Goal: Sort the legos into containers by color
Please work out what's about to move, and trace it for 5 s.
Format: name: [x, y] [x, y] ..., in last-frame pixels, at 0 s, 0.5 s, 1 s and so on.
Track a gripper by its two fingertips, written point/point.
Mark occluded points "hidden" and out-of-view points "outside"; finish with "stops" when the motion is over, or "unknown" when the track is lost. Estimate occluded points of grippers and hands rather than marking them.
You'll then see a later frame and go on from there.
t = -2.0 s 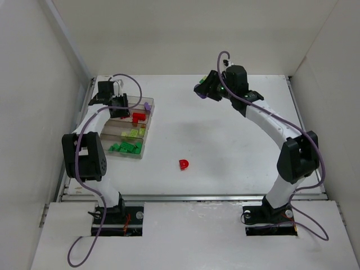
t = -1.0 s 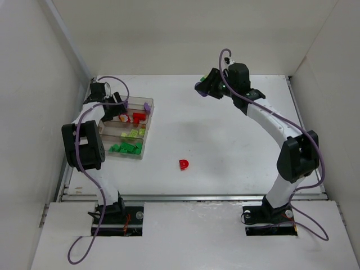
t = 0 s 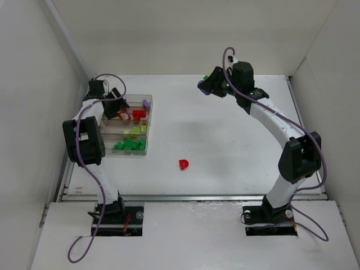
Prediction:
red arch brick: [183, 164] [183, 164] [183, 164] [183, 164] [183, 164] [175, 165] [132, 172] [103, 177] hidden [102, 177] [102, 177]
rounded purple brick: [204, 88] [201, 96] [196, 116] [193, 121] [191, 123] [191, 127] [207, 150] [214, 155] [214, 155] [214, 155] hidden
lime green brick: [209, 75] [207, 85] [204, 107] [199, 114] [197, 117] [197, 117] [199, 116] [208, 104] hidden hidden hidden
dark green brick: [207, 78] [205, 89] [202, 114] [197, 121] [195, 124] [195, 124] [197, 122] [206, 110] hidden hidden hidden
robot's left gripper: [119, 114]/[128, 107] [133, 94]/[138, 94] [181, 104]/[183, 116] [193, 113]/[192, 127] [191, 119]/[191, 128] [191, 121]/[190, 131] [186, 122]/[185, 134] [165, 131]/[168, 148] [207, 138]/[213, 157] [208, 137]/[220, 153] [206, 147]/[218, 163]
robot's right gripper: [199, 86]/[206, 89] [196, 95]/[202, 94] [196, 122]/[199, 113] [191, 130]/[193, 120] [190, 130]/[193, 119] [190, 131]/[192, 120] [191, 129]/[194, 119] [205, 113]/[214, 108] [249, 103]/[259, 106] [255, 109]/[265, 113] [255, 111]/[265, 115]

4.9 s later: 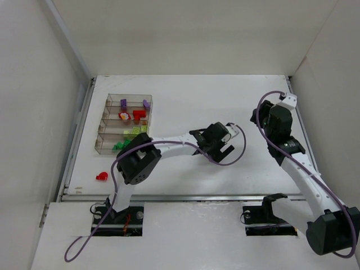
lime green brick: hidden hidden hidden hidden hidden hidden hidden hidden [205, 105] [199, 118] [198, 123]
dark green brick: hidden hidden hidden hidden hidden hidden hidden hidden [202, 111] [198, 124] [197, 129]
robot's left gripper: [208, 142]/[220, 157] [206, 150]/[215, 162] [209, 152]/[214, 158] [204, 136]/[209, 142] [146, 94]/[154, 97] [131, 91]/[138, 95] [128, 93]/[137, 99] [128, 91]/[139, 99] [155, 84]/[160, 100] [192, 107]/[187, 130] [197, 111]/[194, 131]
robot's right gripper: [256, 110]/[266, 114] [255, 114]/[264, 118] [254, 114]/[263, 118] [247, 111]/[257, 114] [214, 98]/[224, 98] [198, 96]/[208, 95] [196, 96]/[205, 94] [195, 96]/[204, 94] [196, 111]/[201, 101] [194, 130]/[196, 120] [193, 135]/[195, 124]

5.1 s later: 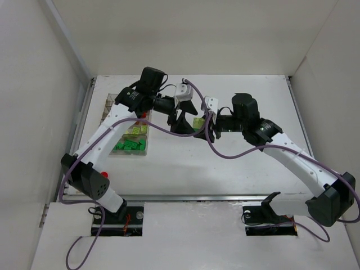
lime green brick: [199, 123] [199, 121] [195, 117] [171, 107] [156, 114] [140, 122] [126, 128] hidden hidden hidden hidden
dark green brick: [197, 129] [199, 128] [199, 128] [197, 126] [191, 122] [185, 118] [180, 113] [182, 117] [183, 118] [179, 117] hidden
robot's left gripper: [198, 114]/[196, 133] [202, 119]/[202, 127] [202, 119]/[202, 125] [166, 107]/[169, 111] [128, 122]/[132, 126] [122, 121]/[133, 132] [143, 97]/[148, 117] [176, 107]/[173, 119] [184, 111]/[182, 120] [184, 114]/[183, 119] [150, 118]/[151, 123]
robot's right gripper: [193, 135]/[195, 124] [194, 134]/[196, 123] [194, 134]/[197, 124] [194, 134]/[198, 125] [181, 128]/[184, 120] [180, 127]/[183, 118] [178, 122]/[181, 114] [179, 126]/[181, 117] [178, 128]/[180, 119] [179, 130]/[182, 118] [188, 115]/[200, 103]

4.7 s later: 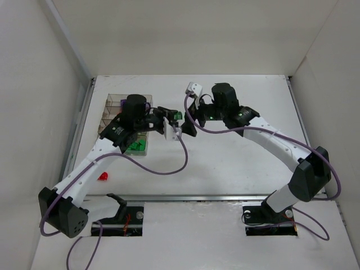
red arch brick: [102, 177] [102, 177] [102, 177] [102, 177] [102, 177] [102, 177] [101, 178] [101, 180] [101, 184] [101, 184] hidden
dark green brick: [178, 116] hidden hidden [127, 144] stops
robot's left gripper: [177, 112]/[177, 118] [136, 133]/[137, 138] [127, 137]/[130, 150] [110, 129]/[121, 139] [96, 167]/[116, 173] [93, 172]/[111, 179] [101, 173]/[108, 175] [103, 171]/[104, 172] [96, 169]/[110, 174] [92, 174]/[104, 185] [95, 181]/[102, 187]
robot's right gripper: [178, 129]/[185, 113] [187, 116]/[200, 105] [187, 118]/[199, 107] [186, 118]/[198, 107] [177, 116]/[188, 105] [176, 116]/[187, 105] [173, 113]/[184, 102] [174, 114]/[185, 103] [175, 117]/[186, 106] stops

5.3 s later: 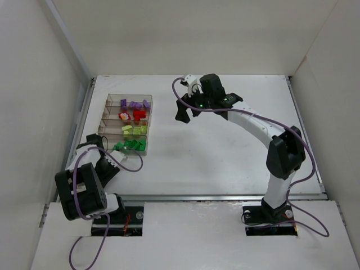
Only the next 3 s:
robot's left gripper: [96, 180]/[102, 187] [104, 146]/[111, 152] [113, 105]/[121, 107] [111, 108]/[121, 110] [100, 102]/[119, 104] [35, 120]/[57, 108] [43, 122]/[66, 109]
robot's right gripper: [176, 118]/[186, 107] [176, 111]/[188, 101] [184, 100]/[198, 92] [184, 98]/[198, 91] [189, 93]/[204, 87] [287, 81]/[303, 97] [294, 89]/[309, 107]

